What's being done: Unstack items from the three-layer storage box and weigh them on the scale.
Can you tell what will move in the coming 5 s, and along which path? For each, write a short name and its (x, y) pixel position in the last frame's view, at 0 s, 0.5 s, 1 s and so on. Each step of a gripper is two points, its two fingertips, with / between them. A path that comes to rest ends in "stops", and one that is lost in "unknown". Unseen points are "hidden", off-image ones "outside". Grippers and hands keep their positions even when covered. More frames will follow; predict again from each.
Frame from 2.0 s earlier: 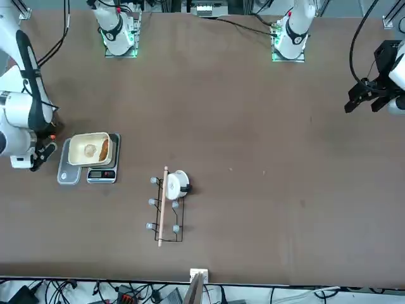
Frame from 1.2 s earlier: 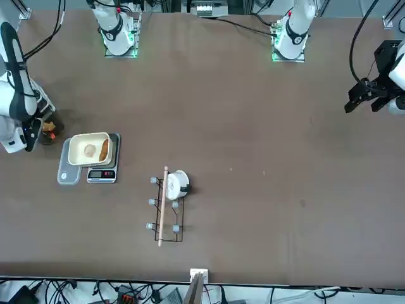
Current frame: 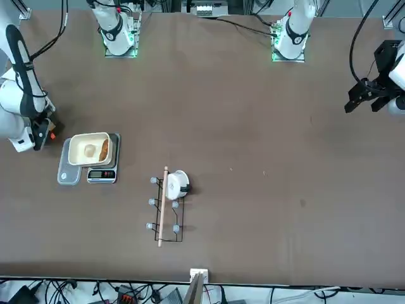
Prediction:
toy fried chicken drumstick: (49, 127) (49, 127) (49, 127) (48, 127) (49, 131) (62, 137) (86, 146) (96, 150) (94, 150) stops
left gripper: (47, 129)/(51, 123) (48, 129)/(51, 124) (47, 128)/(50, 123) (45, 128)/(47, 123) (48, 134)/(48, 129) (64, 140)/(64, 134) (75, 145)/(83, 137) (69, 146)/(80, 137) (64, 143)/(71, 136) (59, 139)/(61, 136) (59, 134)/(61, 131)

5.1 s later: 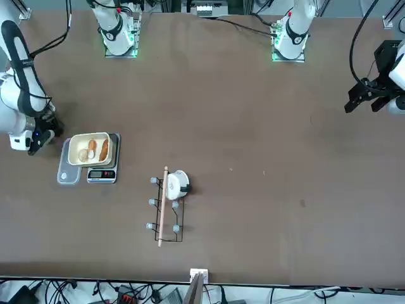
dark drawer with orange handle: (46, 126) (42, 118) (38, 112) stops
left gripper: (59, 133)/(61, 130) (56, 122)/(57, 119) (49, 115)/(50, 111) (51, 114)/(52, 111) (51, 113)/(53, 110) (51, 113)/(53, 110) (47, 118)/(48, 114) (37, 127)/(38, 124) (28, 133)/(28, 129) (27, 128)/(27, 124) (60, 127)/(61, 122)

